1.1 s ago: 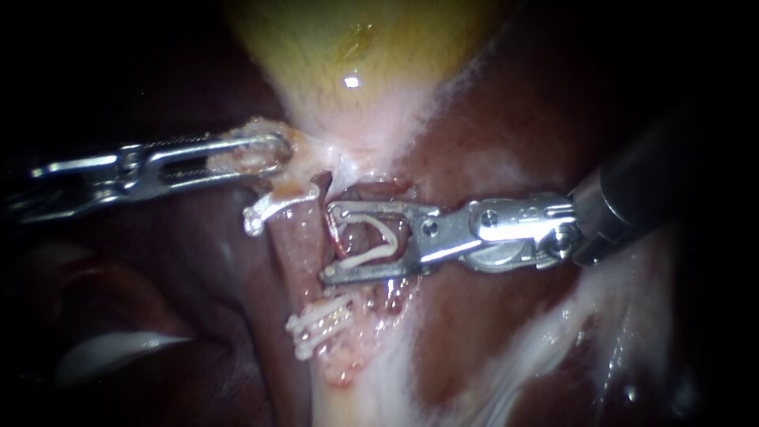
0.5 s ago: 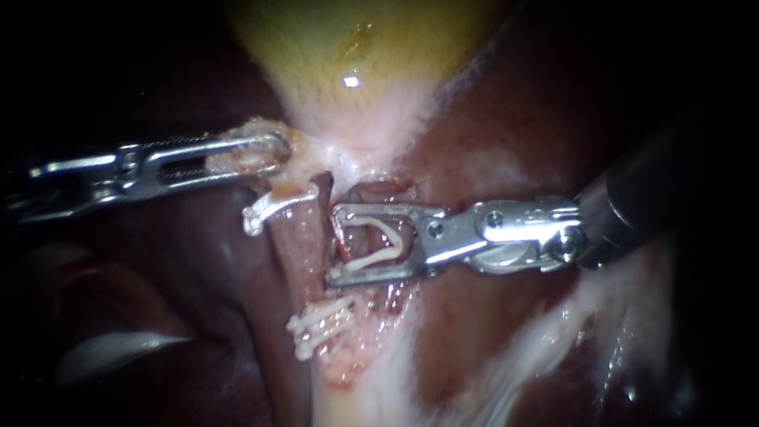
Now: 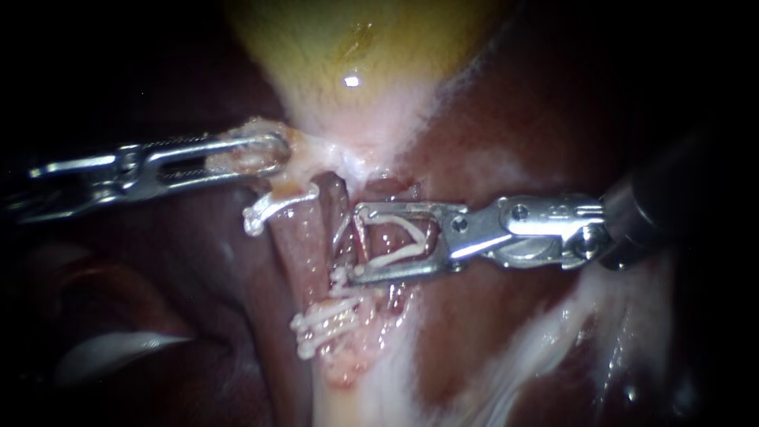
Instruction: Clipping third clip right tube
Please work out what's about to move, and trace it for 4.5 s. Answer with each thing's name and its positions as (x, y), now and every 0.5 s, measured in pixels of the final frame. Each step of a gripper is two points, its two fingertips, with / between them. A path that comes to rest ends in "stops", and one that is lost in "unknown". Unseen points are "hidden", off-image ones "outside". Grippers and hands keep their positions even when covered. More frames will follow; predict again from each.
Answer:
white surgical clip: (397, 241) (409, 240) (424, 241) (420, 237) (403, 231) (389, 229) (375, 227) (366, 223) (361, 217) (367, 215)
thin red tube: (361, 236) (371, 235) (370, 232) (368, 230) (366, 229) (364, 227) (362, 225) (363, 222) (364, 219) (371, 219)
right gripper: (357, 210)/(351, 279) (369, 209)/(366, 276) (383, 209)/(382, 277) (384, 206)/(378, 271) (370, 200)/(359, 261) (351, 199)/(345, 258) (332, 197)/(331, 254) (320, 201)/(319, 244) (312, 209)/(310, 228) (318, 210)/(317, 224)

